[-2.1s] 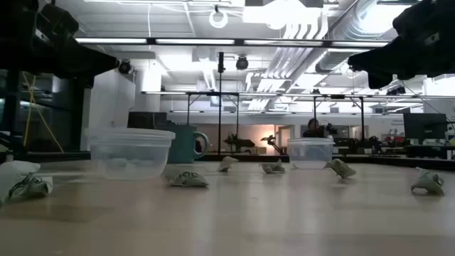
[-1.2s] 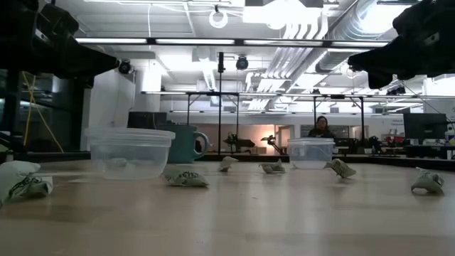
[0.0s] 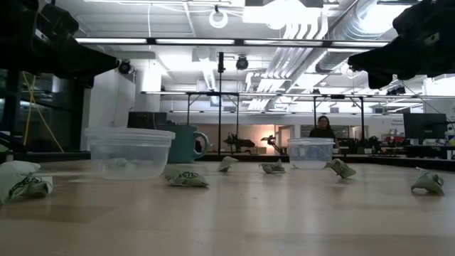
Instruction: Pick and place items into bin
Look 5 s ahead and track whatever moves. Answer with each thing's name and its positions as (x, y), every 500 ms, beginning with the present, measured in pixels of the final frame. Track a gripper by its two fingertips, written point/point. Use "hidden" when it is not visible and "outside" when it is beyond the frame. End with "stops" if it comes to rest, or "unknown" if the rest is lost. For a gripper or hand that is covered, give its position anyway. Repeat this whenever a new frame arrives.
green printed packet: (341, 169) (341, 169) (341, 169) (341, 169) (341, 169) (341, 169) (341, 169) (341, 169) (341, 169) (341, 169) (330, 166)
robot's right gripper: (349, 62)/(349, 62) (349, 62)/(349, 62) (349, 62)/(349, 62) (348, 55)/(348, 55) (346, 54)/(346, 54) (351, 40)/(344, 46) (346, 65)/(327, 69) (348, 130)/(326, 126) (350, 174)/(329, 165) (341, 172)/(333, 168) (302, 109)/(302, 109)

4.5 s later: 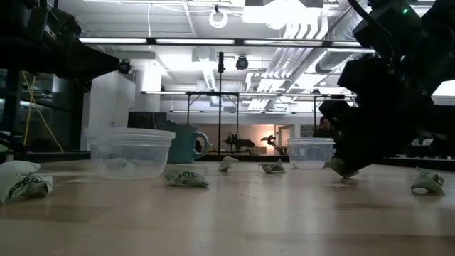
green printed packet: (341, 169) (329, 166) (317, 163) (304, 160) stops
green printed packet: (272, 167) (272, 167) (272, 167) (272, 167) (272, 167) (272, 167) (272, 167) (277, 162) (290, 148) (304, 134) (308, 150)
robot's right gripper: (339, 171)/(332, 168) (301, 107)/(301, 107) (303, 123)/(303, 123) (300, 125)/(302, 121) (297, 100)/(288, 102) (285, 146)/(277, 139) (277, 169)/(269, 161) (279, 170)/(275, 166) (272, 133)/(272, 133) (314, 128)/(314, 128) (306, 130)/(307, 129)

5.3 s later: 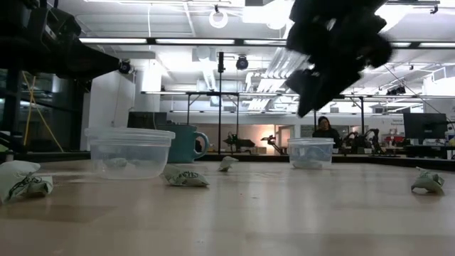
green printed packet: (428, 182) (428, 182) (425, 180) (408, 171) (392, 161) (373, 154) (345, 155) (317, 156) (314, 160) stops
robot's right gripper: (314, 109)/(301, 114) (432, 118)/(382, 122) outside/(398, 158) (445, 173)/(404, 167) (438, 190)/(404, 183) (345, 146)/(342, 145) (298, 127)/(298, 127) (305, 136)/(304, 133) (248, 101)/(243, 104) (234, 153)/(228, 143) (230, 155)/(223, 144)

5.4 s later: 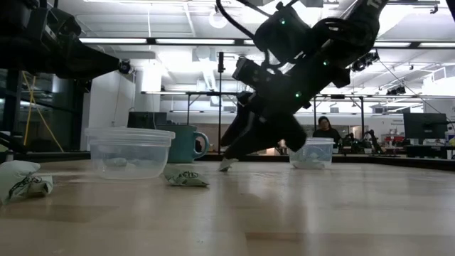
green printed packet: (227, 164) (226, 165) (226, 165) (225, 166) (223, 167) (227, 166) (253, 151) (299, 119) (302, 132) (305, 145) (307, 156)
robot's right gripper: (224, 154)/(220, 143) (229, 167)/(222, 153) (228, 165)/(223, 157) (229, 166)/(223, 156) (222, 177)/(219, 164) (227, 181)/(225, 174) (243, 134)/(242, 134) (299, 123)/(299, 123) (294, 129)/(295, 130) (310, 74)/(308, 77) (356, 59)/(356, 59)

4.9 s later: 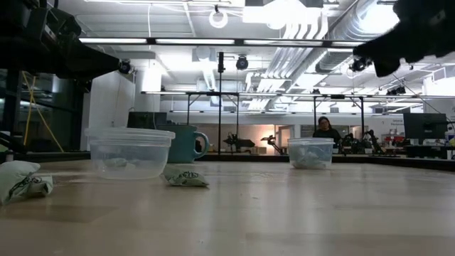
robot's left gripper: (120, 66)/(117, 61) (120, 66)/(118, 61) (122, 26)/(114, 12) outside (187, 32)/(183, 9) (103, 50)/(102, 18) outside outside outside outside outside
robot's right gripper: (354, 51)/(353, 51) (358, 62)/(358, 62) (358, 63)/(358, 63) (358, 63)/(358, 64) (359, 67)/(359, 67) stops

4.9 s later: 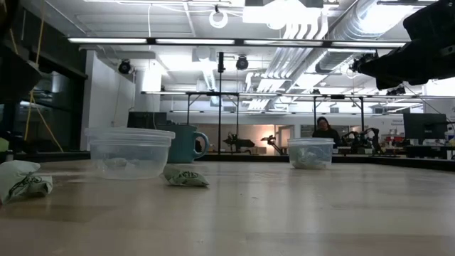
green printed packet: hidden hidden hidden (132, 129) (127, 143) (123, 158) (121, 164) stops
green printed packet: (21, 181) (21, 181) (21, 181) (21, 181) (21, 181) (22, 181) (19, 181) (13, 182) (26, 172) (68, 145) (109, 118)
robot's left gripper: outside outside (101, 114)/(103, 113) (136, 120)/(143, 116) (123, 90)/(125, 52) (68, 147)/(70, 122) (63, 171)/(70, 155) (36, 198)/(39, 190) (10, 191)/(8, 183) (28, 186)/(24, 184) (129, 82)/(130, 81)

